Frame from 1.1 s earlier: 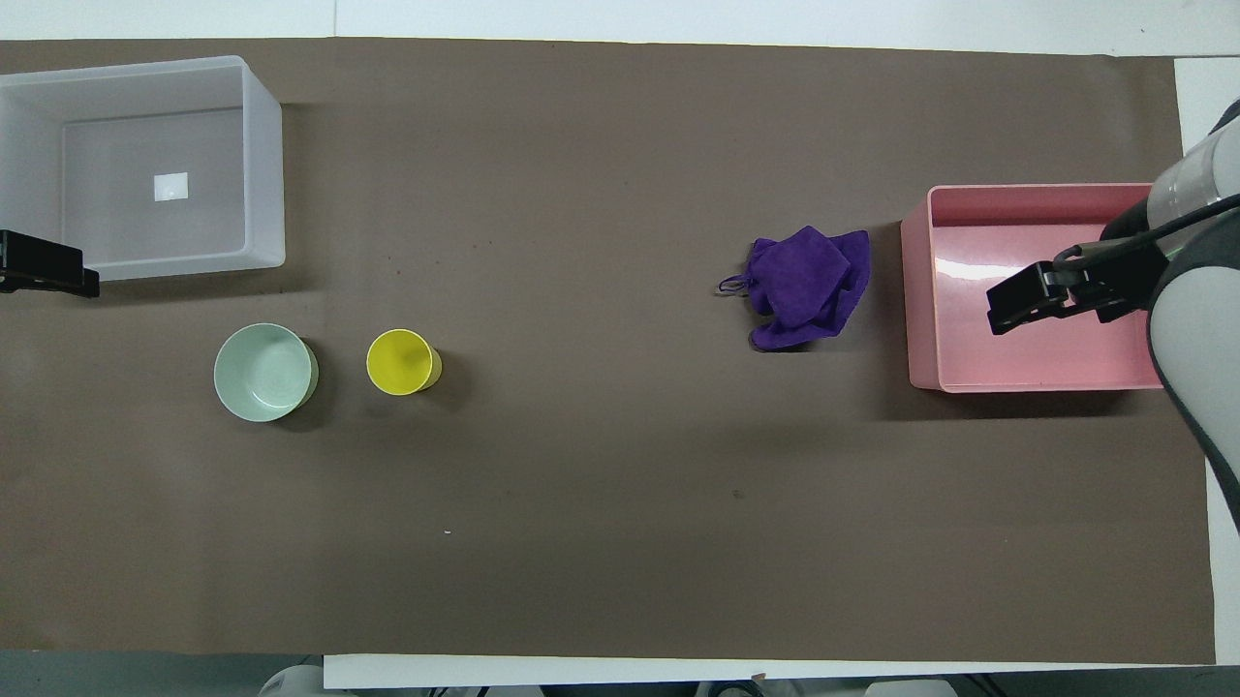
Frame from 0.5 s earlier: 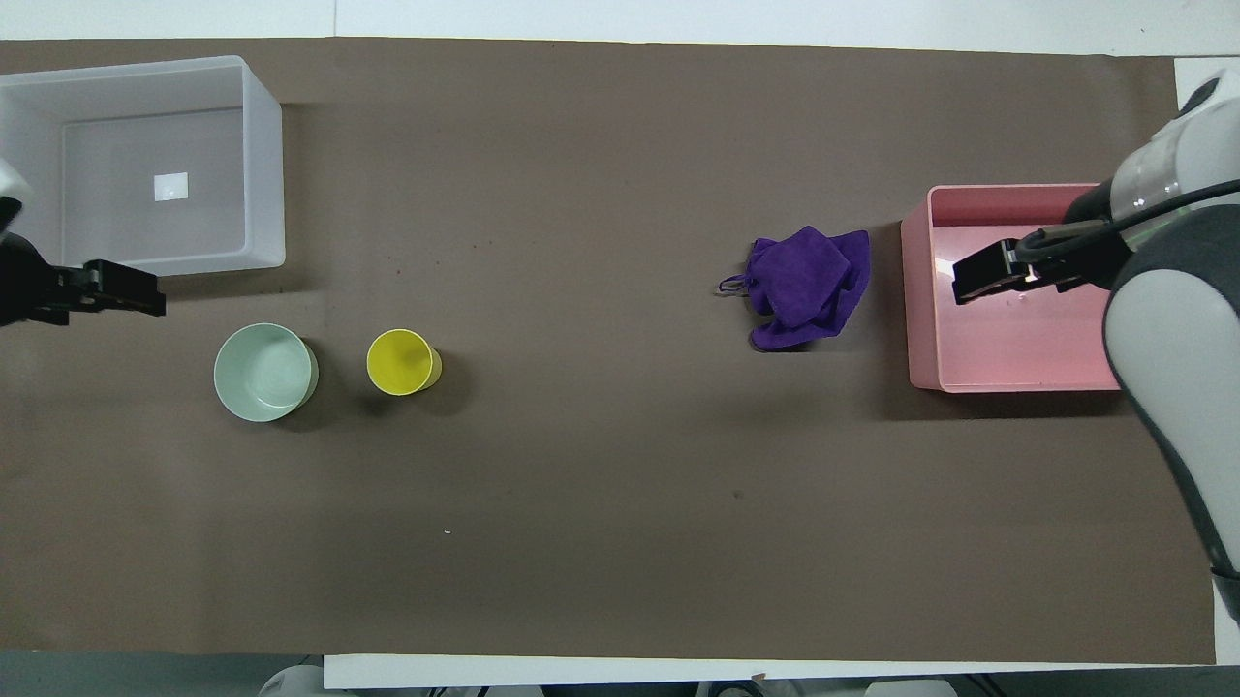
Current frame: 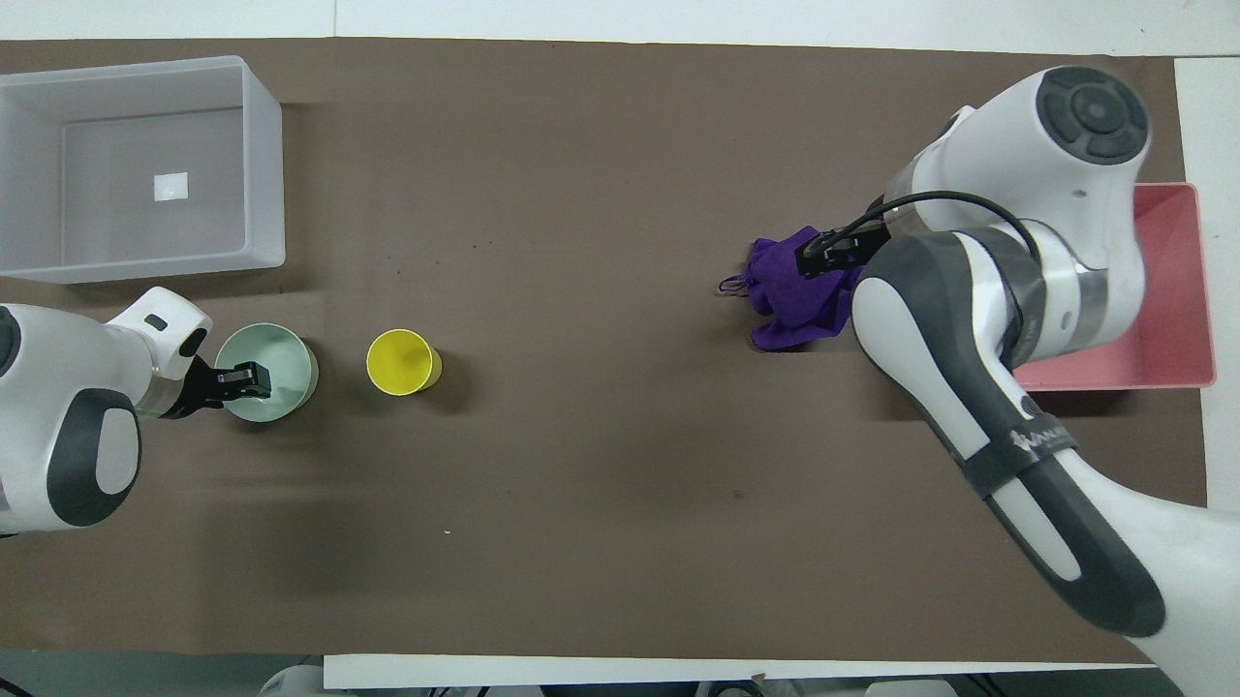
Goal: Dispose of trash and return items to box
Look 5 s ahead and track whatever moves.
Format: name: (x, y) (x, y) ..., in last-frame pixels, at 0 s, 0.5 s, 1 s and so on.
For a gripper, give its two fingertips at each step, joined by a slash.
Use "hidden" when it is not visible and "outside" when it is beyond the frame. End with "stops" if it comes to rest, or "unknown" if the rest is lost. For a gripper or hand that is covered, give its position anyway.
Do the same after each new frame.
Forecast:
pale green bowl: (265, 372) (246, 339) (128, 186) (180, 165) (189, 167) (186, 168) (186, 168) (186, 168) hidden (186, 168) (186, 168)
yellow cup: (403, 362) (403, 362) (403, 362) (403, 362) (403, 362) (403, 362) (403, 362) (384, 321) (244, 218) (123, 154) (161, 158)
purple cloth: (806, 287) (806, 287) (806, 288) (841, 281) (946, 266) (1049, 267) (1056, 292) (1016, 314) (996, 319) stops
robot's left gripper: (262, 387)/(216, 397) (205, 351)/(202, 352) (92, 199)/(89, 201) (144, 190)/(138, 192) (142, 146)/(74, 172) (368, 330)/(286, 347) (389, 366)/(326, 381) (370, 335)/(367, 336) (191, 214)/(189, 215) (65, 152)/(63, 153) (131, 155)/(111, 161)
robot's right gripper: (881, 262)/(808, 273) (828, 272)/(771, 282) (804, 285)/(796, 286) (851, 265)/(844, 266) (955, 243)/(946, 244) (1112, 248)/(1103, 249) (1075, 286)/(1067, 287) (1074, 295)/(1031, 300) (1086, 273)/(1002, 287) (1060, 286)/(968, 296) (1073, 301)/(976, 309)

